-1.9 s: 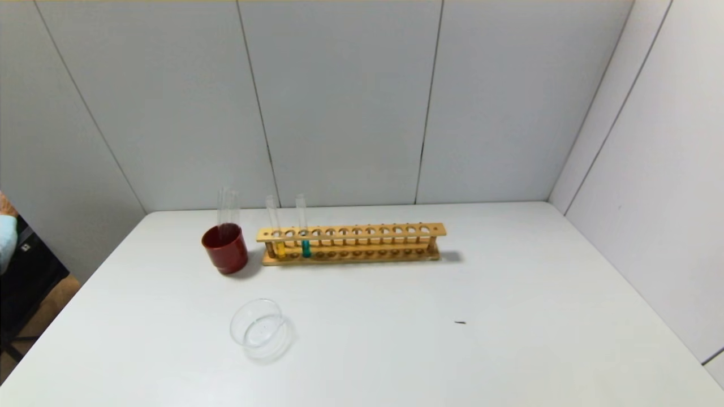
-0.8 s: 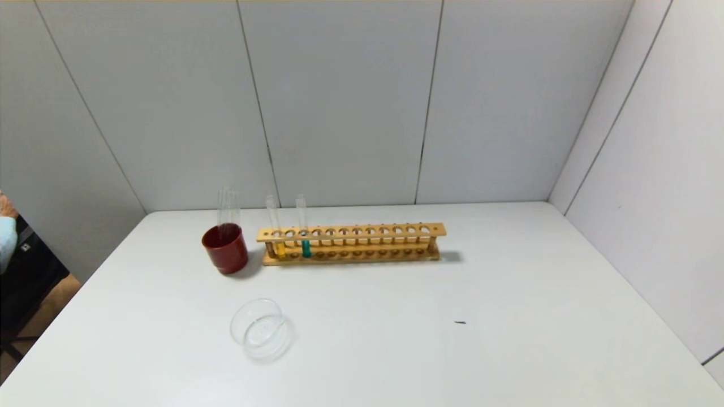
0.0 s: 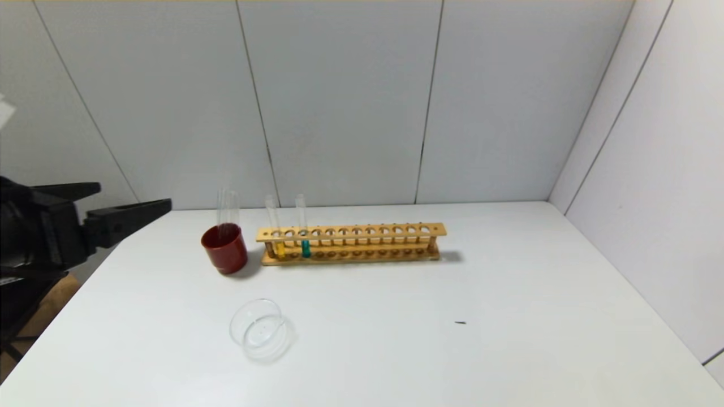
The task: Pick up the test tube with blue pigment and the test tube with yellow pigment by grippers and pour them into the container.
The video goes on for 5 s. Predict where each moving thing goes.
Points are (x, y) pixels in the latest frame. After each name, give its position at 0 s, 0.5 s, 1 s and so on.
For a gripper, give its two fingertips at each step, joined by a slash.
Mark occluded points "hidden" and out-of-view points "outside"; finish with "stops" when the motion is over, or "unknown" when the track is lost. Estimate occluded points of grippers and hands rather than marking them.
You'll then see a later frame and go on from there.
test tube with yellow pigment: (276, 227) (276, 227) (276, 227) (276, 227) (275, 225) (271, 215) (267, 205) (257, 201) (234, 210) (211, 219) (197, 232)
robot's left gripper: (102, 182)/(168, 195) (194, 205)/(245, 215) (230, 212)/(274, 218) (243, 209)/(284, 214) (251, 207)/(289, 211) (267, 205)/(278, 206) (267, 192)/(274, 193) (254, 153)/(261, 153) (231, 154)/(239, 157) (226, 197)/(232, 204) (224, 222)/(228, 231)

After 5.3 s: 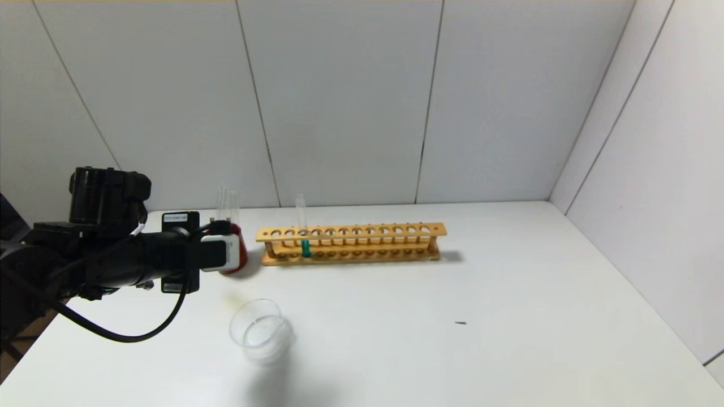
test tube with yellow pigment: (193, 244) (201, 246) (209, 248) (216, 250) (218, 251) (221, 252) (228, 251) (231, 250) (231, 250) (223, 248) (201, 242)
robot's left gripper: (222, 238)/(222, 247) (227, 251)/(225, 260) (233, 249)/(228, 257) (233, 255)/(228, 262) (236, 255)/(230, 262) (237, 261)/(230, 267) (243, 261)/(236, 267) (247, 260)/(240, 266) (248, 258)/(241, 263) (242, 257)/(236, 263) (210, 232)/(212, 242)

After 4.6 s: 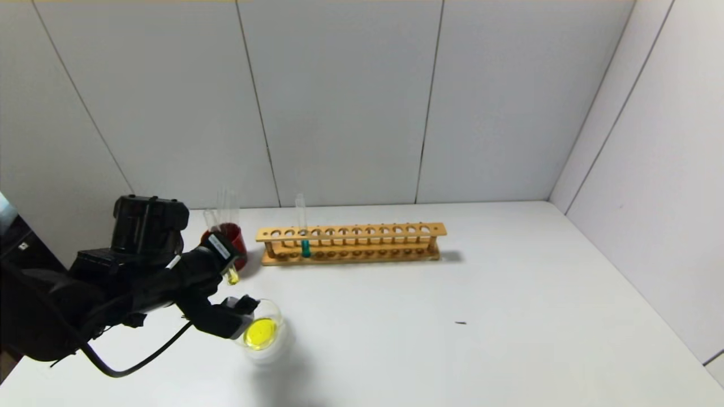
test tube with yellow pigment: (221, 248) (196, 240) (177, 210) (174, 205) (192, 209) (200, 215) (207, 222) (210, 231) (212, 241) stops
robot's left gripper: (238, 254)/(233, 260) (205, 225)/(210, 234) (171, 181)/(181, 183) (172, 180)/(181, 182) (190, 186)/(198, 187) (198, 188)/(205, 189) (203, 199)/(211, 200) (200, 207)/(222, 210) (188, 196)/(231, 202) (203, 167)/(250, 177) (252, 183)/(298, 200)

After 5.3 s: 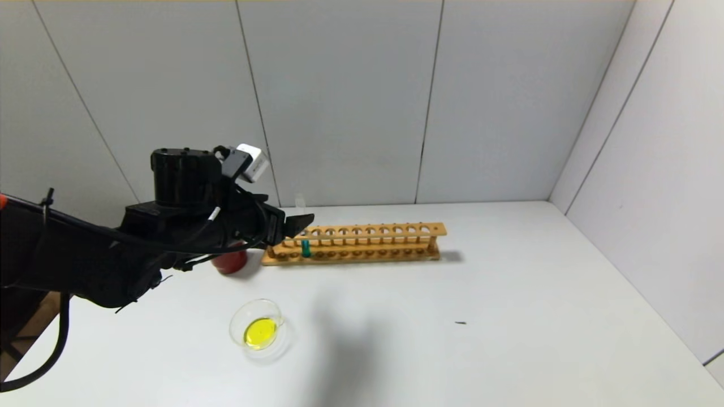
test tube with blue pigment: (303, 226) (303, 226) (303, 226) (303, 226) (303, 219) (296, 193) (271, 189) (225, 233) (208, 271) (200, 284) (207, 272)
robot's left gripper: (267, 195)/(311, 212) (278, 202)/(320, 216) (285, 208)/(325, 221) (300, 210)/(318, 216) (307, 205)/(313, 207) (301, 177)/(308, 179) (286, 164)/(293, 169) (252, 218)/(255, 227) (234, 268)/(234, 277) (220, 281)/(218, 290) (224, 272)/(221, 280)

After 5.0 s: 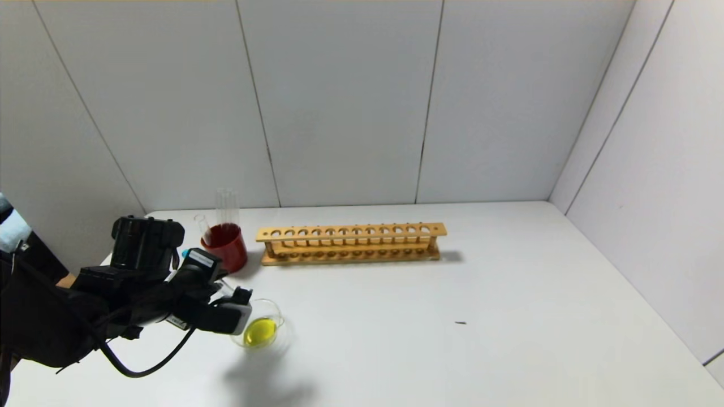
test tube with blue pigment: (207, 272) (209, 273) (213, 275) (214, 273) (217, 268) (214, 268) (212, 265) (204, 247) (191, 227) (164, 177) (178, 183)
robot's left gripper: (224, 272)/(221, 280) (220, 271)/(215, 279) (222, 272)/(217, 279) (221, 269)/(216, 276) (226, 260)/(221, 267) (222, 259)/(215, 265) (221, 258)/(214, 264) (217, 237)/(212, 244) (200, 205)/(205, 214) (157, 151)/(168, 154) (174, 167)/(182, 167)

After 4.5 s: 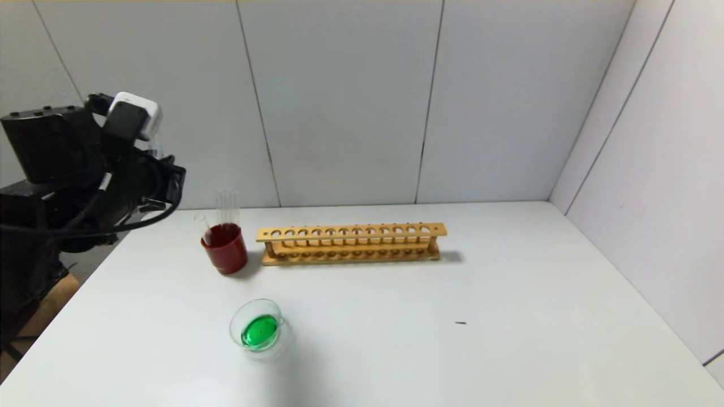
test tube with blue pigment: (162, 173) (179, 184) (192, 197) (200, 214) (204, 217) (207, 220) (211, 224) stops
robot's left gripper: (155, 151)/(166, 153) (176, 168)/(184, 168) (191, 184)/(198, 184) (197, 197)/(205, 197) (200, 199)/(207, 199) (200, 200)/(207, 200) (197, 202)/(212, 201) (184, 203)/(227, 201) (186, 196)/(230, 194) (171, 172)/(220, 171) (101, 119)/(167, 118)

